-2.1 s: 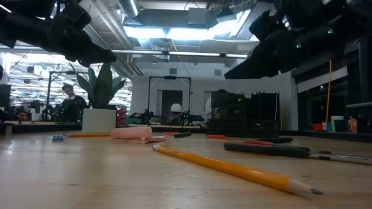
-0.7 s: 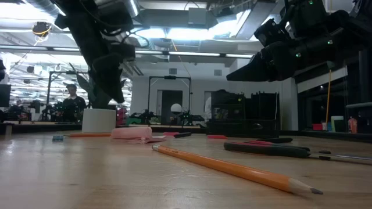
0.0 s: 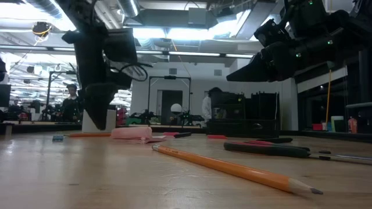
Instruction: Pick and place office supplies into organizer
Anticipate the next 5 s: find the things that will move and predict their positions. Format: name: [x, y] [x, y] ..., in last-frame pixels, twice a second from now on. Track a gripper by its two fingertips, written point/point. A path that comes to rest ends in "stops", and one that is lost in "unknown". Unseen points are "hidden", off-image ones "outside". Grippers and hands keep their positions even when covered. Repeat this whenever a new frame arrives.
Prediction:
orange pencil: [96, 135] [96, 135] [96, 135] [96, 135] [97, 135] [103, 127] [138, 94] [168, 56] [177, 50] [185, 43] [190, 38]
robot's left gripper: [100, 127]/[102, 129] [97, 134]/[99, 136] [95, 136]/[98, 136] [96, 136]/[97, 136] [95, 136]/[96, 136] [99, 130]/[99, 130] [129, 97]/[129, 97] [165, 58]/[165, 58] [182, 56]/[182, 56] [184, 54]/[184, 54] [186, 48]/[185, 48]
robot's right gripper: [226, 79]/[226, 79] [226, 79]/[226, 79] [227, 80]/[226, 80] [227, 81]/[227, 81] [227, 81]/[227, 81] [227, 81]/[227, 81] [227, 80]/[227, 80] [221, 56]/[222, 56] [212, 43]/[212, 44] [206, 31]/[207, 34] [203, 20]/[204, 25]

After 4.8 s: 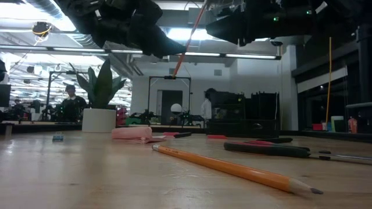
orange pencil: [190, 39] [191, 36] [191, 34] [192, 33] [193, 36] [198, 54] [207, 68] [219, 78] [226, 85] [230, 93] [230, 100]
robot's left gripper: [185, 49]/[185, 49] [188, 43]/[188, 43] [188, 43]/[188, 43] [188, 44]/[188, 43] [187, 51]/[187, 51] [177, 60]/[176, 60] [161, 65]/[161, 65] [150, 66]/[150, 66] stops
robot's right gripper: [206, 28]/[207, 32] [194, 28]/[196, 32] [189, 16]/[190, 21] [190, 20]/[190, 21] [190, 25]/[190, 25] [195, 49]/[195, 49] [204, 62]/[204, 62] [215, 64]/[216, 64] [223, 75]/[223, 75] [228, 83]/[229, 83] [226, 94]/[226, 94]

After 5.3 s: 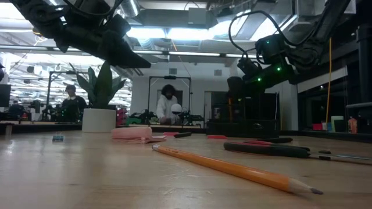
orange pencil: [230, 105] [237, 106] [238, 105] [236, 110] stops
robot's left gripper: [150, 66]/[150, 66] [150, 66]/[150, 66] [150, 66]/[150, 66] [150, 66]/[150, 66] [150, 66]/[150, 66] [150, 66]/[150, 66] [152, 55]/[152, 55] [152, 56]/[152, 56] [151, 59]/[151, 59] stops
robot's right gripper: [225, 96]/[228, 96] [221, 84]/[226, 84] [223, 80]/[228, 79] [227, 81]/[232, 80] [219, 66]/[223, 67] [219, 65]/[219, 65] [225, 59]/[225, 59] [246, 81]/[246, 81] [250, 86]/[250, 86] [228, 89]/[228, 89] [219, 111]/[219, 109]

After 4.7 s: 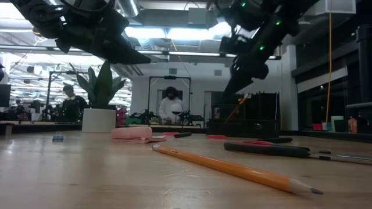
red eraser: [217, 137] [217, 137] [217, 137] [217, 137] [217, 137] [217, 137] [217, 137] [218, 128] [220, 116] [221, 113] [222, 116]
robot's right gripper: [223, 98]/[223, 98] [218, 119]/[218, 116] [218, 131]/[217, 128] [218, 140]/[217, 137] [218, 140]/[218, 139] [219, 140]/[219, 139] [219, 140]/[219, 139] [219, 124]/[219, 124] [219, 112]/[220, 111] [221, 115]/[223, 114] [221, 117]/[222, 116]

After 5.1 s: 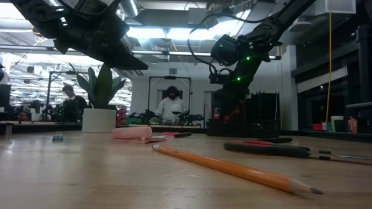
red eraser: [223, 117] [223, 117] [221, 130] [220, 134] stops
robot's left gripper: [147, 68]/[147, 68] [147, 68]/[147, 68] [147, 68]/[147, 68] [147, 68]/[147, 68] [147, 65]/[147, 65] [138, 63]/[138, 63] [131, 64]/[131, 64] stops
robot's right gripper: [221, 117]/[222, 116] [222, 117]/[223, 115] [221, 117]/[224, 115] [216, 108]/[219, 106] [208, 93]/[209, 92] [217, 91]/[217, 91] [243, 109]/[243, 109] [272, 124]/[270, 123] [281, 132]/[277, 131] [282, 132]/[274, 130] [284, 146]/[274, 143]

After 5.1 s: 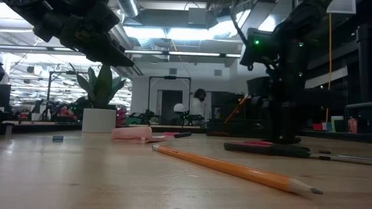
black pen: [277, 140] [278, 140] [277, 140] [277, 140] [277, 138] [268, 123] [249, 96] [237, 79] [227, 63] [226, 55] [227, 55]
robot's right gripper: [285, 150]/[275, 147] [281, 147]/[272, 145] [275, 145]/[273, 145] [275, 145]/[274, 145] [275, 145]/[274, 145] [265, 122]/[264, 122] [245, 94]/[245, 94] [226, 74]/[226, 74] [224, 62]/[224, 62] [223, 53]/[223, 53] [226, 52]/[227, 52]

